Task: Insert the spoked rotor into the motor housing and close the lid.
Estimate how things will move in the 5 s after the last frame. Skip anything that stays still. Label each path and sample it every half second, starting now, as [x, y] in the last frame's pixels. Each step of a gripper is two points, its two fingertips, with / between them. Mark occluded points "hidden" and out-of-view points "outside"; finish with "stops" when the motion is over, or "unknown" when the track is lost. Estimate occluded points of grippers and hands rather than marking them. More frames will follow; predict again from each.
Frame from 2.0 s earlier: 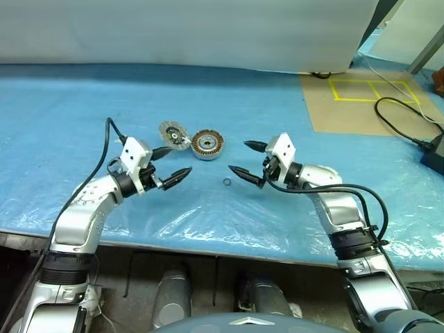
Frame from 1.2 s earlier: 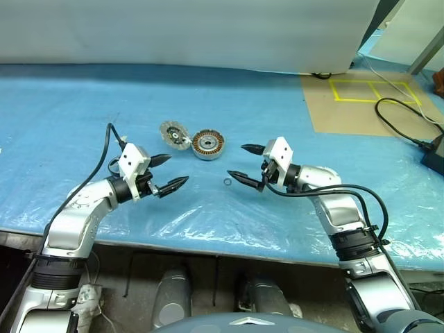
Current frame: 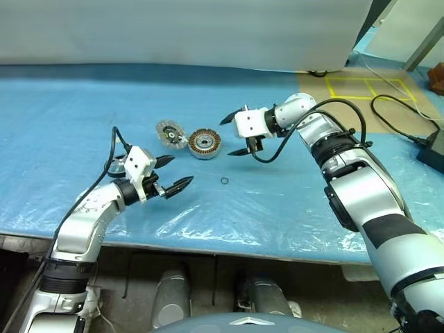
motor housing with copper coils: [205, 144] [203, 143] [203, 143] [202, 143] [202, 143] [199, 147] [193, 153] [190, 159] [189, 164] stops
round motor lid with circuit board: [171, 135] [170, 134] [169, 134] [169, 134] [169, 135] [167, 136] [162, 138] [159, 142] [156, 148] stops
left gripper: [175, 157]/[194, 176] [176, 159]/[196, 178] [176, 162]/[197, 180] [179, 164]/[200, 182] [178, 164]/[199, 182] [180, 162]/[201, 181] [182, 161]/[203, 180] [184, 160]/[204, 179] [185, 159]/[205, 179] [153, 167]/[171, 190] [151, 168]/[167, 191]
right gripper: [219, 125]/[227, 154] [213, 133]/[227, 159] [205, 134]/[222, 157] [203, 137]/[216, 158] [209, 142]/[216, 160] [204, 147]/[207, 162] [192, 151]/[192, 164] [187, 159]/[186, 170] [185, 169]/[182, 178] [183, 171]/[182, 178] [191, 162]/[192, 171]

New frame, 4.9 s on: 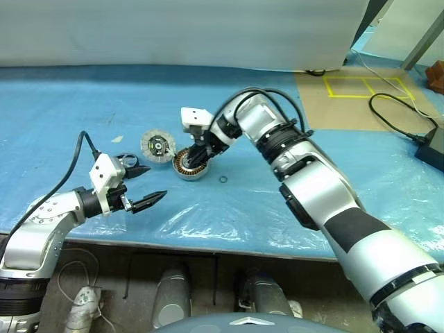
motor housing with copper coils: [190, 164] [188, 164] [188, 164] [190, 163] [194, 161] [194, 164] [190, 171] [182, 178] [181, 181] stops
round motor lid with circuit board: [158, 146] [156, 146] [156, 146] [160, 144] [175, 132] [180, 131] [180, 136] [175, 143] stops
left gripper: [151, 168]/[167, 191] [150, 167]/[166, 191] [154, 170]/[171, 194] [159, 173]/[175, 197] [161, 173]/[177, 196] [163, 172]/[179, 195] [166, 171]/[182, 194] stops
right gripper: [187, 160]/[188, 168] [203, 169]/[210, 182] [202, 163]/[208, 176] [200, 159]/[207, 173] [199, 159]/[206, 175] [196, 162]/[200, 177] [192, 170]/[192, 184] [184, 180]/[180, 193] [182, 183]/[179, 195] stops

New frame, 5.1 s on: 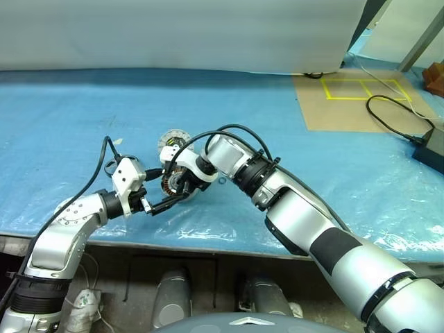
round motor lid with circuit board: [176, 146] [169, 146] [172, 146] [173, 146] [172, 147] [173, 147] [169, 151] [166, 152] [164, 153] [166, 149] [170, 148]
left gripper: [167, 171]/[184, 195] [155, 164]/[171, 187] [148, 162]/[165, 185] [155, 170]/[171, 194] [158, 173]/[174, 198] [160, 172]/[176, 198] [160, 172]/[176, 198] [161, 172]/[176, 197] [162, 169]/[177, 195] [164, 168]/[179, 192] [167, 170]/[182, 194]
right gripper: [180, 185]/[178, 196] [187, 182]/[183, 193] [204, 159]/[202, 167] [220, 164]/[216, 172] [227, 168]/[221, 180] [230, 164]/[219, 187] [222, 161]/[210, 182] [219, 162]/[207, 182] [219, 162]/[207, 182] [237, 141]/[228, 166] [243, 153]/[233, 180]

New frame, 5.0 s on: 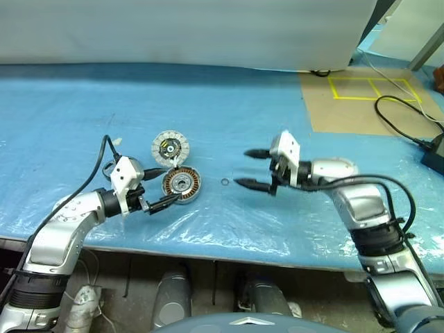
small black ring washer: [225, 182] [221, 180] [220, 180] [221, 180] [220, 178] [218, 176] [217, 176] [217, 176] [212, 176] [199, 178] [186, 179]
left gripper: [167, 170]/[182, 194] [168, 173]/[182, 198] [171, 176]/[187, 201] [173, 177]/[189, 201] [173, 176]/[188, 200] [173, 175]/[188, 200] [174, 173]/[189, 198] [174, 173]/[190, 197] [172, 173]/[187, 197] [163, 173]/[179, 197] [155, 173]/[172, 198]
right gripper: [243, 153]/[233, 180] [236, 164]/[227, 191] [232, 169]/[222, 191] [226, 167]/[216, 190] [225, 173]/[221, 182] [223, 176]/[221, 183] [224, 168]/[216, 183] [220, 169]/[213, 181] [214, 172]/[211, 179] [202, 172]/[199, 180] [189, 173]/[188, 181]

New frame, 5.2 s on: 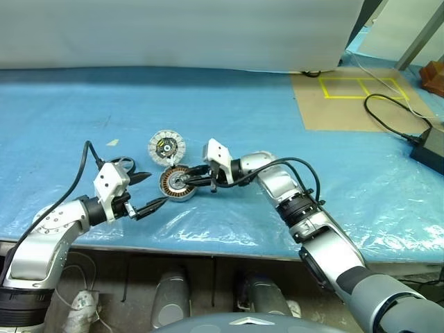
right gripper: [185, 173]/[184, 182] [181, 173]/[179, 182] [178, 173]/[175, 182] [179, 172]/[176, 181] [179, 174]/[177, 182] [179, 174]/[176, 183] [180, 171]/[177, 185] [180, 166]/[177, 183] [177, 159]/[174, 171] [172, 177]/[170, 182] [173, 178]/[172, 183]

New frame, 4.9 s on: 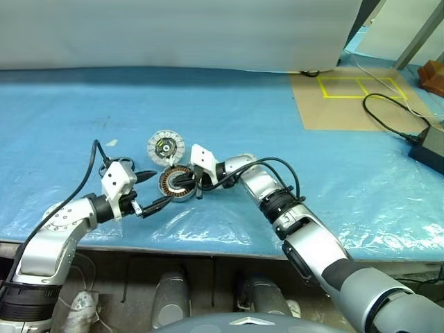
left gripper: [157, 172]/[173, 196] [160, 172]/[176, 196] [161, 171]/[177, 196] [162, 171]/[178, 195] [162, 170]/[178, 195] [156, 168]/[173, 192] [120, 164]/[142, 183] [103, 156]/[126, 171] [108, 141]/[124, 159] [113, 126]/[123, 147] [119, 145]/[119, 167]
right gripper: [174, 179]/[173, 184] [173, 172]/[172, 177] [171, 165]/[171, 169] [171, 168]/[171, 171] [172, 170]/[172, 174] [176, 169]/[175, 173] [191, 156]/[190, 159] [197, 154]/[196, 157] [199, 159]/[197, 161] [200, 164]/[199, 166] [205, 166]/[204, 169]

